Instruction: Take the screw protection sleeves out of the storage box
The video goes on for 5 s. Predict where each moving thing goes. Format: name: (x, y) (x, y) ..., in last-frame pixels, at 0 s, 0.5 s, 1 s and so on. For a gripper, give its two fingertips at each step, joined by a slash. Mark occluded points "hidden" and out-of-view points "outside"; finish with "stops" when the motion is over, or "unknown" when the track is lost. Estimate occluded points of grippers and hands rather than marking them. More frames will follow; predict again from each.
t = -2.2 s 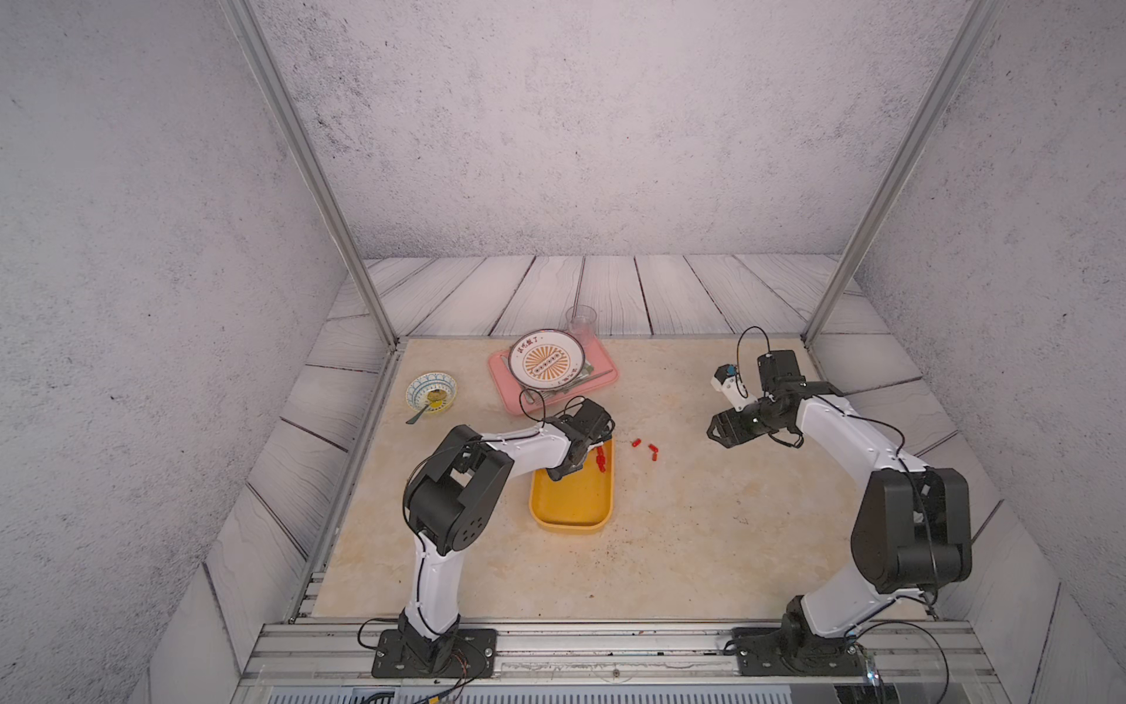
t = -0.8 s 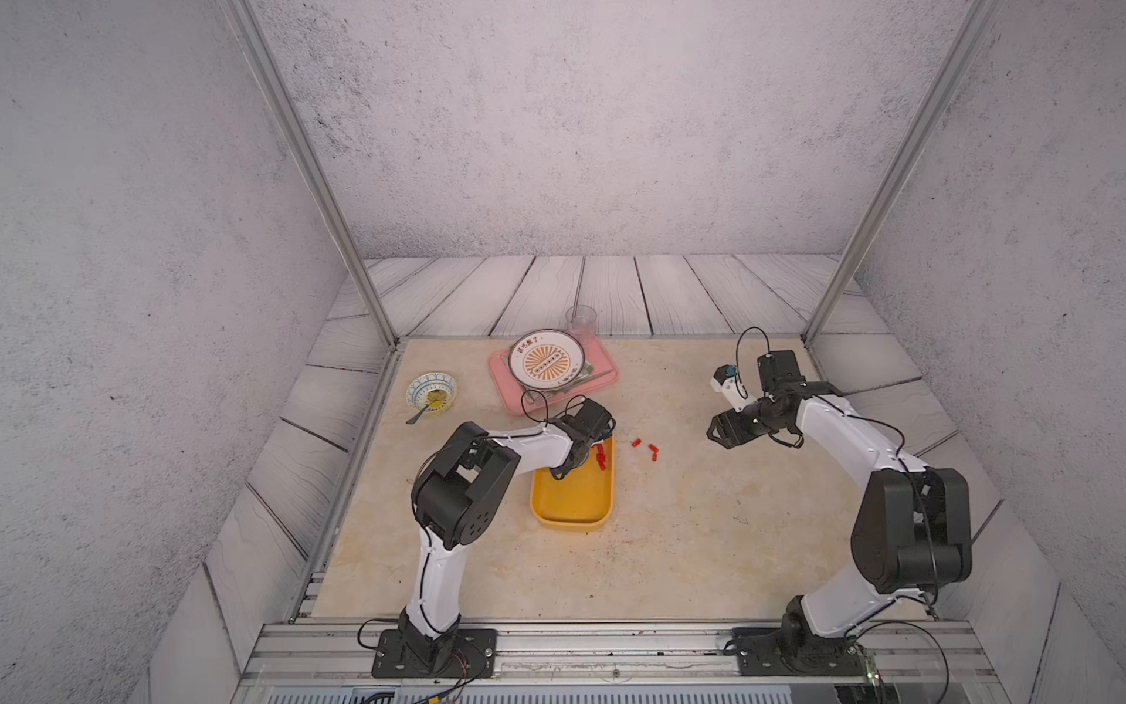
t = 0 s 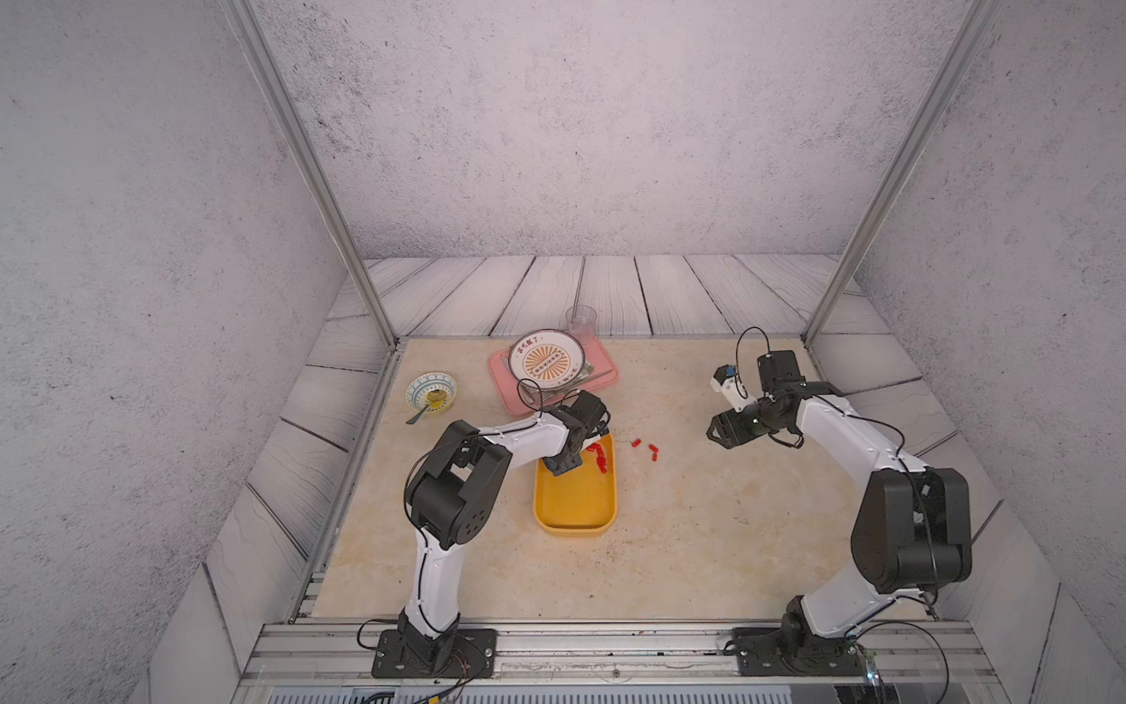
robot's left gripper: (551, 451)/(552, 452) (554, 450)/(555, 451) (611, 433)/(611, 433) (637, 455)/(637, 456) (641, 453)/(644, 457) (638, 450)/(642, 456) (573, 456)/(577, 462) (564, 456)/(566, 464) (555, 447)/(556, 454) stops
robot's right gripper: (709, 436)/(732, 426) (709, 436)/(732, 426) (728, 431)/(753, 425) (748, 425)/(776, 423) (747, 424)/(774, 422) (746, 424)/(773, 422) (734, 425)/(759, 422) (723, 424)/(747, 419) stops

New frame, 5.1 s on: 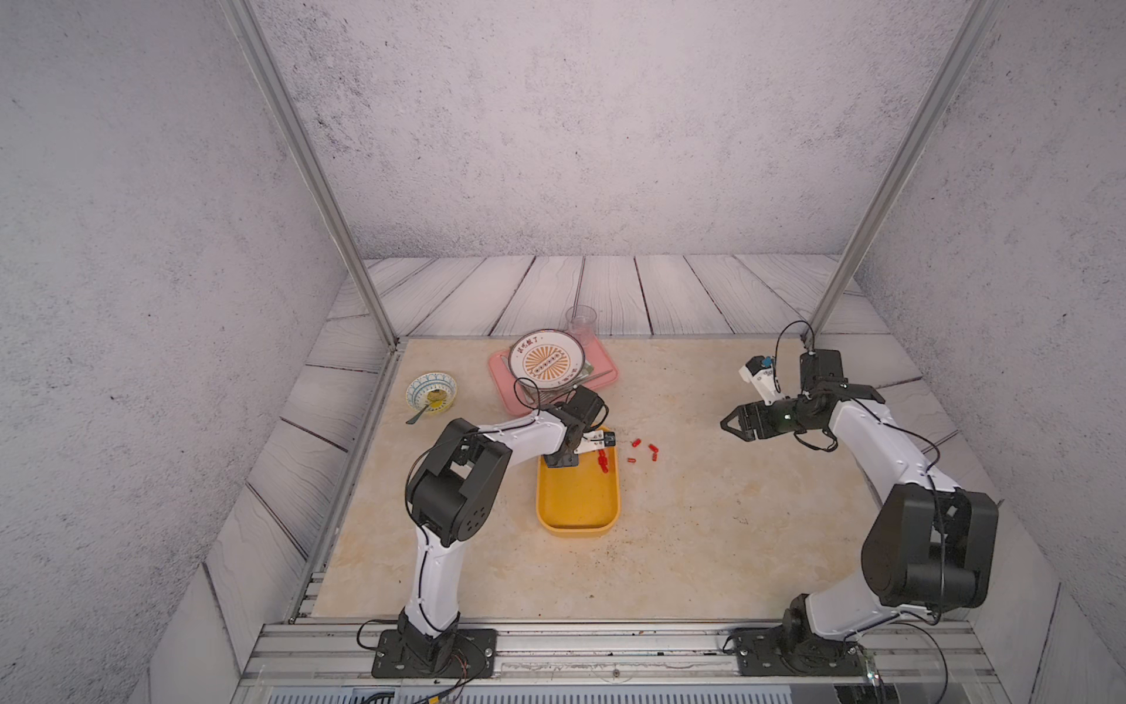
robot's left gripper: (557, 443)/(557, 448) (558, 443)/(558, 445) (557, 444)/(557, 445) (562, 439)/(562, 441) (600, 423)/(600, 424) (646, 452)/(646, 453) (643, 449)/(647, 456) (628, 429)/(634, 441) (536, 433)/(548, 443) (518, 444)/(535, 446) (538, 459)/(549, 457)
robot's right gripper: (723, 425)/(746, 420) (723, 425)/(746, 420) (723, 425)/(746, 420) (723, 425)/(746, 420) (724, 426)/(748, 420) (734, 427)/(762, 422) (737, 426)/(766, 421) (728, 425)/(755, 417) (639, 444)/(653, 423) (599, 471)/(608, 457) (597, 478)/(603, 468)

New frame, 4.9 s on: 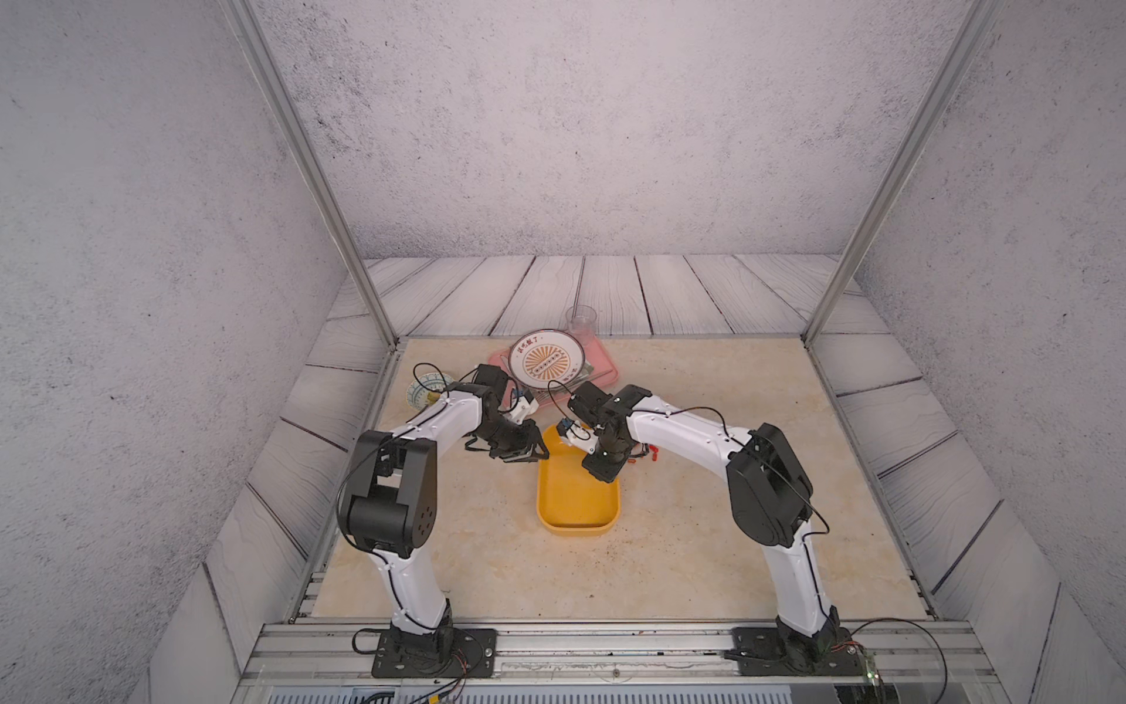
robot's right gripper: (598, 479)/(605, 468) (593, 470)/(598, 462) (596, 468)/(601, 460) (593, 462)/(597, 455) (594, 471)/(599, 463) (571, 474)/(579, 466) (555, 465)/(562, 459) (552, 469)/(559, 464) stops

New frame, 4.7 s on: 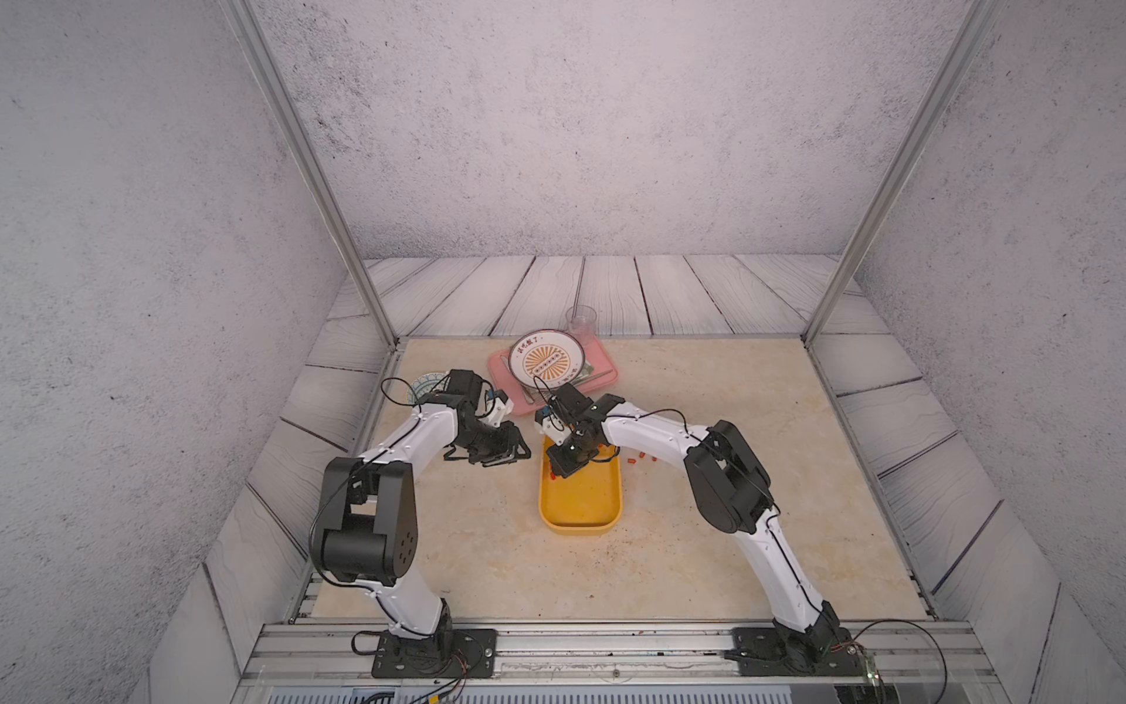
robot's right gripper: (554, 472)/(557, 470) (559, 469)/(561, 467) (593, 448)/(594, 447) (648, 445)/(650, 444) (640, 462)/(644, 460) (638, 462)/(646, 457) (589, 454)/(598, 448) (554, 467)/(563, 463) (553, 475)/(561, 472) stops

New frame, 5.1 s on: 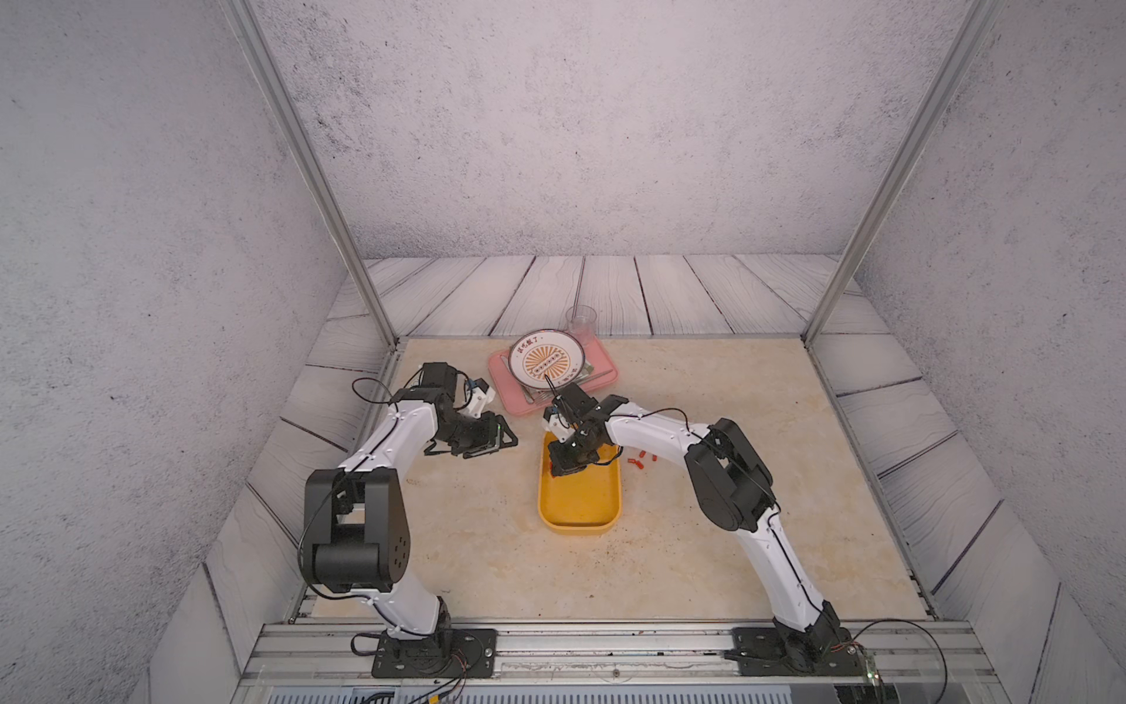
robot's left gripper: (497, 448)/(516, 442) (500, 447)/(518, 441) (513, 448)/(530, 451) (529, 460)/(541, 473) (531, 458)/(540, 476) (542, 456)/(551, 475) (542, 454)/(553, 473) (540, 452)/(552, 471) (540, 458)/(550, 476) (521, 453)/(527, 471) (520, 452)/(524, 473)
robot's right gripper: (552, 474)/(554, 474) (554, 473)/(555, 472) (563, 470)/(564, 470) (566, 467)/(567, 466) (600, 433)/(600, 432) (649, 444)/(650, 444) (646, 449)/(648, 448) (643, 449)/(649, 446) (622, 440)/(631, 434) (563, 453)/(574, 448) (553, 464)/(564, 461)

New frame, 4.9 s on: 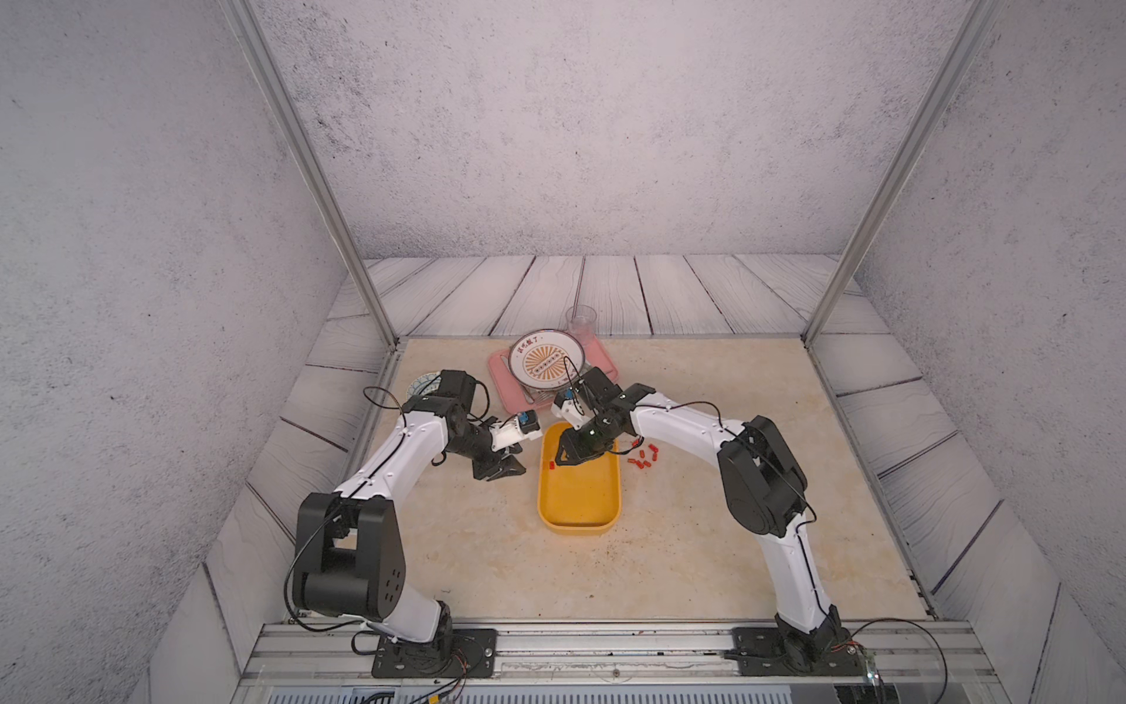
robot's left gripper: (519, 452)/(523, 472) (521, 452)/(526, 473) (520, 449)/(526, 470) (520, 449)/(526, 470) (519, 451)/(525, 471) (519, 454)/(524, 474) (519, 466)/(524, 485) (522, 493)/(527, 509) (536, 500)/(541, 515) (537, 493)/(544, 508) (536, 492)/(545, 506)

